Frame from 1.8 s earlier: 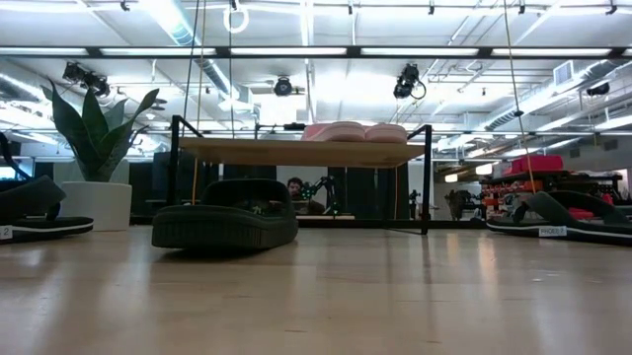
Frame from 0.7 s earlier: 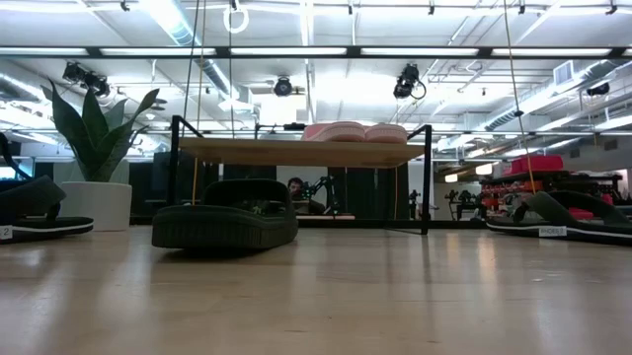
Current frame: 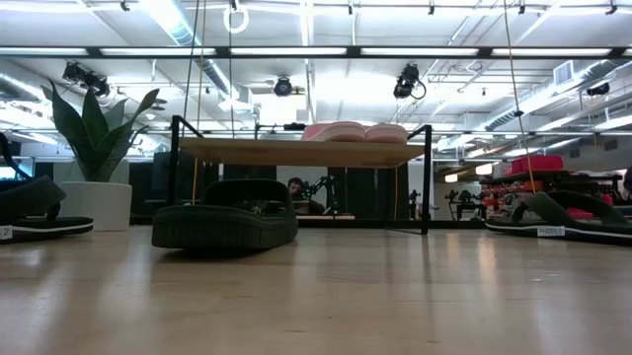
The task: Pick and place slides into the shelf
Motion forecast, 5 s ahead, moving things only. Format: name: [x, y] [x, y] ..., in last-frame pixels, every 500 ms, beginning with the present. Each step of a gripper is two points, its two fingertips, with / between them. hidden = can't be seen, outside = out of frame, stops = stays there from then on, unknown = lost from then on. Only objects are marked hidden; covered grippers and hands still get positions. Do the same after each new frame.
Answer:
black slide sandal: hidden [578, 35] [406, 20] [332, 57] [294, 97] [286, 113] [283, 131] stops
robot's left gripper: outside outside outside outside outside outside outside outside [231, 16]/[230, 14] [249, 134]/[249, 142] [248, 172]/[252, 184]
robot's right gripper: outside outside outside [296, 3]/[296, 3] [286, 83]/[286, 83] [294, 104]/[295, 104] [289, 109]/[293, 105] [311, 58]/[316, 58] [469, 34]/[464, 42] [541, 27]/[529, 38] [541, 27]/[528, 38]

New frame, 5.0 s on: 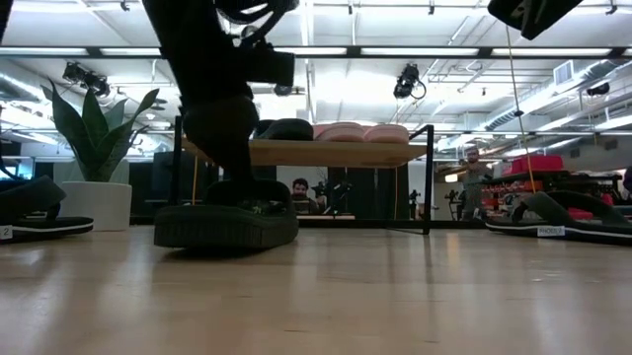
black slide sandal: [227, 217] [229, 216] [237, 172] [254, 35] [265, 16] [258, 52] [248, 69] [244, 89] [240, 109] [238, 125] [239, 131]
robot's left gripper: [248, 172]/[252, 184] [245, 186]/[250, 198] [250, 190]/[250, 191] [240, 16]/[240, 16] [253, 11]/[253, 11] [245, 59]/[245, 60] [238, 73]/[238, 74] [214, 105]/[214, 106] [235, 114]/[235, 115] [232, 127]/[233, 129] [231, 124]/[234, 134]
robot's right gripper: [541, 27]/[528, 38] [542, 27]/[528, 38] [533, 30]/[521, 39] [501, 38]/[494, 44] [518, 76]/[512, 80] outside [489, 27]/[486, 29] [487, 5]/[484, 7] outside outside outside

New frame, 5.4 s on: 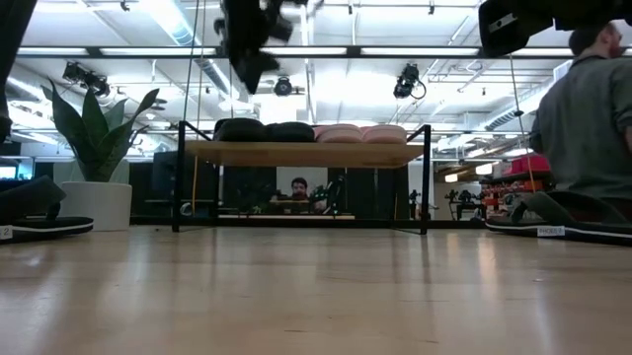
black flip-flop with white stripe: [18, 215] [18, 215] [18, 215] [18, 215] [44, 196] [92, 160] [172, 171] [222, 206] [218, 213] [215, 220] [223, 220]
robot's left gripper: [245, 83]/[254, 95] [199, 46]/[201, 33] [41, 145]/[62, 159] outside/[18, 204] [3, 218]/[6, 220] [170, 105]/[171, 105] [267, 154]/[268, 154] [256, 198]/[261, 198] [264, 174]/[281, 174] [207, 172]/[208, 172] [202, 229]/[202, 229]
robot's right gripper: outside [507, 22]/[503, 23] [506, 21]/[503, 23] [506, 21]/[503, 23] [506, 21]/[503, 23] [506, 21]/[503, 23] [506, 21]/[503, 23] [506, 21]/[503, 23] [507, 23]/[503, 25] [508, 29]/[505, 31] [508, 29]/[505, 30]

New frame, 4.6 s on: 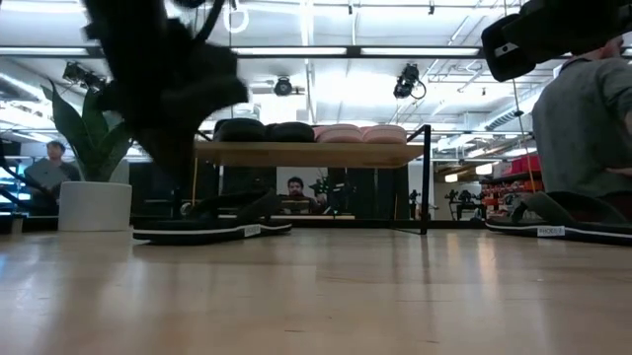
black flip-flop with white stripe: [214, 221] [225, 220] [236, 219] [234, 218] [221, 219] stops
robot's left gripper: [193, 186]/[193, 186] [204, 233]/[204, 233] [235, 227]/[236, 227] [207, 226]/[208, 226] [207, 221]/[208, 221] [262, 158]/[263, 158] [306, 74]/[311, 72] [314, 83]/[317, 82] stops
robot's right gripper: [509, 29]/[505, 31] [508, 29]/[505, 31] [508, 29]/[505, 31] [512, 42]/[509, 44] [514, 49]/[512, 51] [539, 52]/[536, 54] [555, 124]/[555, 125] [541, 170]/[543, 170] [545, 184]/[552, 183] [539, 193]/[547, 191] [541, 210]/[550, 207]

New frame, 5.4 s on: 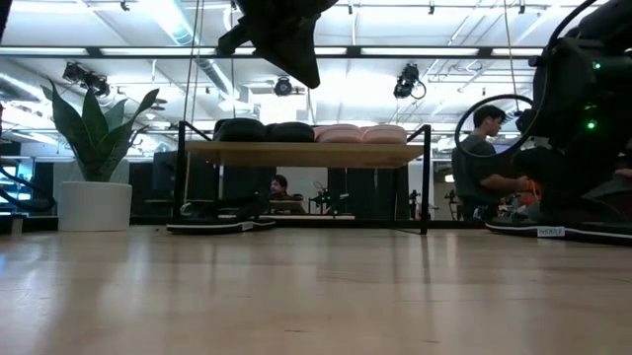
black flip-flop with white stripe: [573, 221] [567, 221] [572, 200] [498, 209] [421, 221] [407, 224] [401, 224] [363, 223] [349, 222] [343, 221] [330, 220]
robot's left gripper: [315, 84]/[317, 83] [315, 83]/[317, 83] [321, 71]/[322, 71] [348, 15]/[348, 15] outside outside outside outside outside outside outside
robot's right gripper: [543, 210]/[548, 208] [539, 201]/[539, 201] [548, 151]/[548, 151] [476, 154]/[476, 154] [372, 180]/[375, 180] [440, 141]/[440, 144] [487, 231]/[487, 231] [410, 225]/[410, 225] [365, 220]/[365, 220] [376, 215]/[376, 215] [380, 236]/[381, 236]

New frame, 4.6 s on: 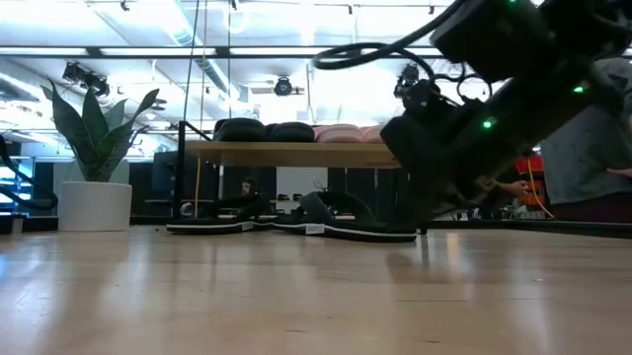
black flip-flop with white stripe: [342, 221] [328, 220] [314, 219] [305, 219] [305, 219] [305, 219] [303, 219] [298, 220] [308, 219] [311, 219] [305, 219]
robot's right gripper: [387, 224]/[387, 224] [374, 240]/[374, 240] [294, 229]/[294, 230] [272, 222]/[272, 222] [304, 209]/[304, 209] [308, 224]/[308, 224] [291, 217]/[291, 217] [269, 206]/[269, 206] [308, 225]/[308, 225] [326, 207]/[326, 207] [315, 217]/[315, 217]

